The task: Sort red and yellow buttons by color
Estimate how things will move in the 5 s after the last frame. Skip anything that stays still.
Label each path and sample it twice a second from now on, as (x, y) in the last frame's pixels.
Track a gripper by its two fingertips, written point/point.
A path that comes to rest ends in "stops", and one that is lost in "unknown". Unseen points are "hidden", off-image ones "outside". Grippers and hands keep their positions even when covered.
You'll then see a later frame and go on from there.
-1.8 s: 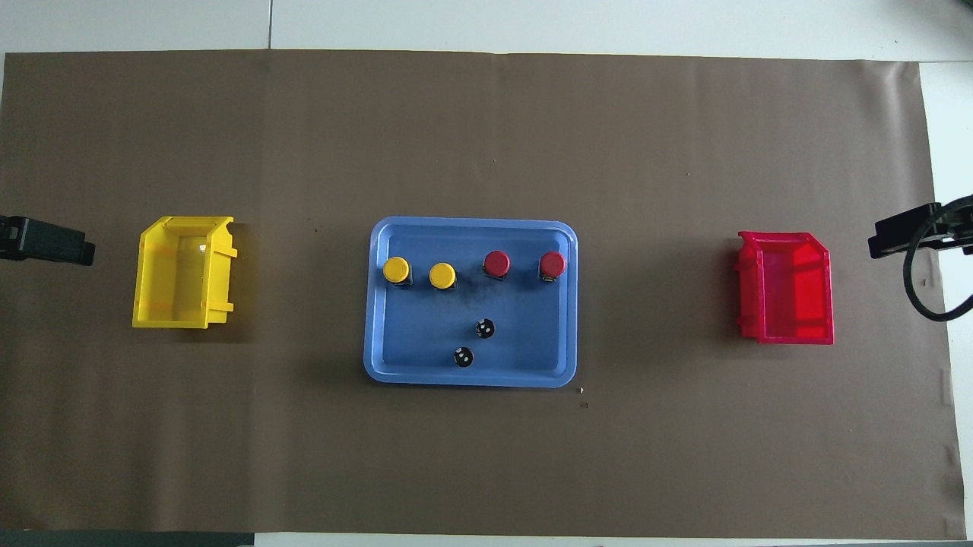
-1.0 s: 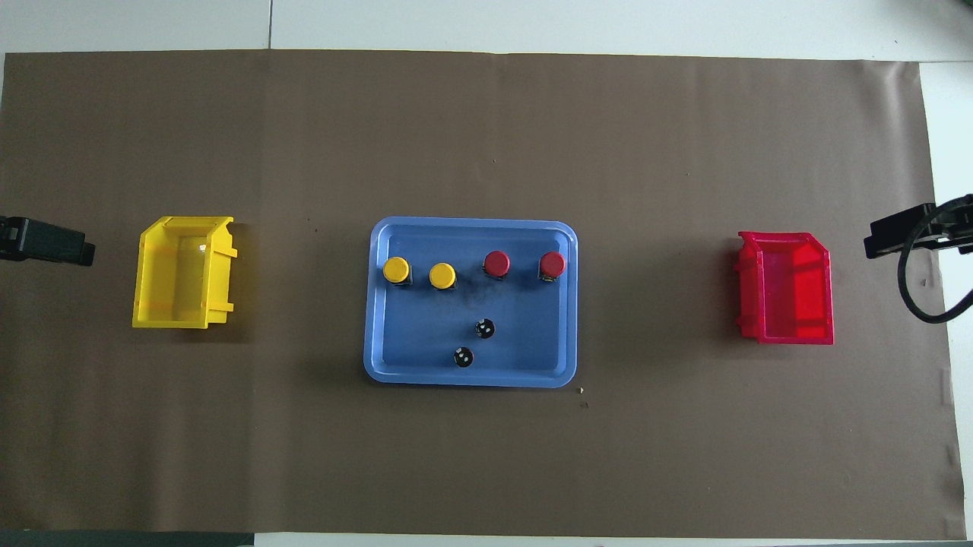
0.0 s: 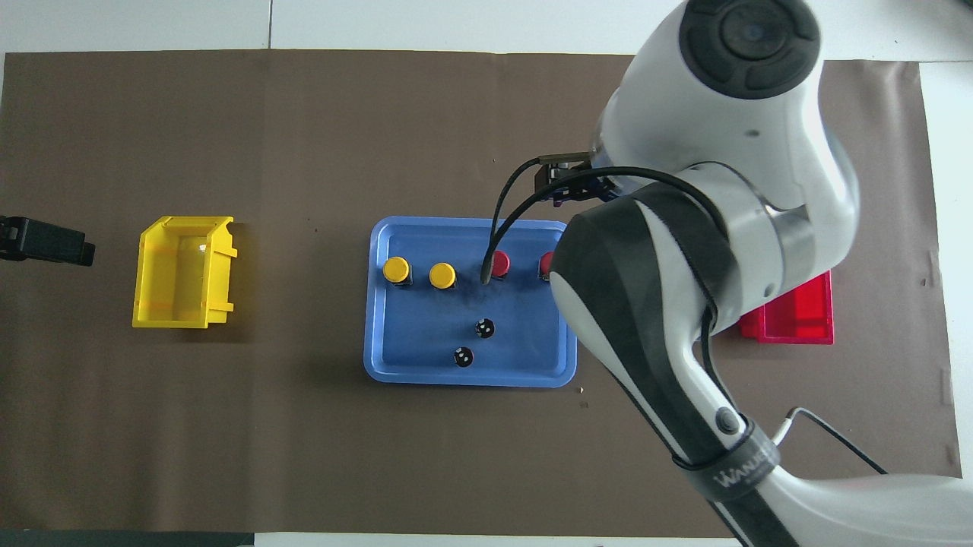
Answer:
red button: (552, 266) (552, 266) (552, 266) hidden hidden hidden (796, 303) (788, 311) (786, 315) (786, 315) hidden
yellow button: (397, 270) (397, 270) (397, 270) (397, 270) (397, 270) (397, 270) (397, 270) hidden (268, 256) (155, 264) (171, 289)
robot's left gripper: (81, 254)/outside (87, 254)/outside (64, 258)/outside (64, 274)/outside (218, 244)/(149, 252) (377, 251)/(334, 260) (411, 263)/(370, 271) (404, 258)/(380, 264) (280, 245)/(250, 247) (143, 251)/(116, 252) (177, 289)/(152, 291)
robot's right gripper: (622, 196)/(549, 198) (583, 237)/(522, 238) (580, 254)/(530, 254) (570, 265)/(541, 265) (619, 239)/(592, 242) (838, 272)/(810, 279) (819, 296)/(795, 304) (809, 306)/(785, 314) (822, 302)/(781, 317) (809, 244)/(743, 264) (548, 241)/(483, 241)

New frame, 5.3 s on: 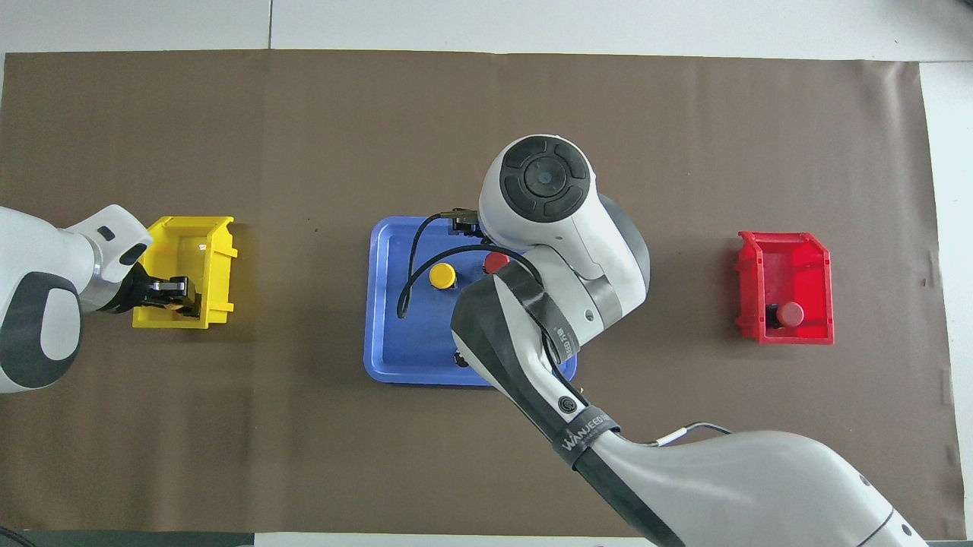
red button: (497, 264) (497, 264) hidden hidden hidden (800, 266) (796, 271) (788, 272) stops
yellow button: (442, 277) (442, 277) (442, 277) (442, 277) (442, 277) (442, 277) (442, 277) (389, 259) (285, 235) (155, 233) (161, 250)
robot's left gripper: (185, 298)/(161, 299) (185, 290)/(150, 292) (116, 236)/(39, 236) (104, 221)/(20, 218) (346, 233)/(280, 238) (454, 259)/(397, 268) (461, 268)/(412, 278) (441, 257)/(416, 264) (265, 212)/(235, 215) (154, 221)/(126, 222) (161, 239)/(134, 242)
robot's right gripper: (534, 230)/(474, 228) (533, 240)/(477, 239) (520, 258)/(473, 258) (509, 261)/(485, 261) (675, 220)/(647, 226) (834, 252)/(808, 261) (818, 261)/(794, 270) (803, 258)/(780, 266) (804, 258)/(770, 270) (864, 240)/(804, 260) outside/(904, 258)

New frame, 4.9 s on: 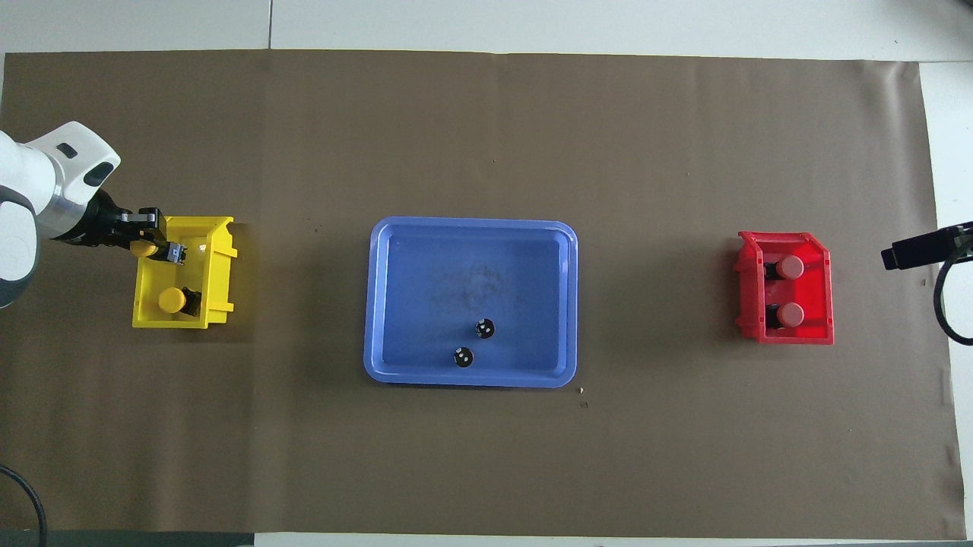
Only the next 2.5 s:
yellow button: (158, 249) (177, 253) stops
robot's left gripper: (157, 238)/(130, 241) (178, 243)/(153, 246) (188, 240)/(154, 244) (143, 208)/(71, 207) (91, 206)/(5, 197) (102, 226)/(15, 212)
robot's right gripper: (971, 244)/(893, 258) (971, 233)/(891, 242) (962, 232)/(880, 240) (971, 233)/(887, 242) stops

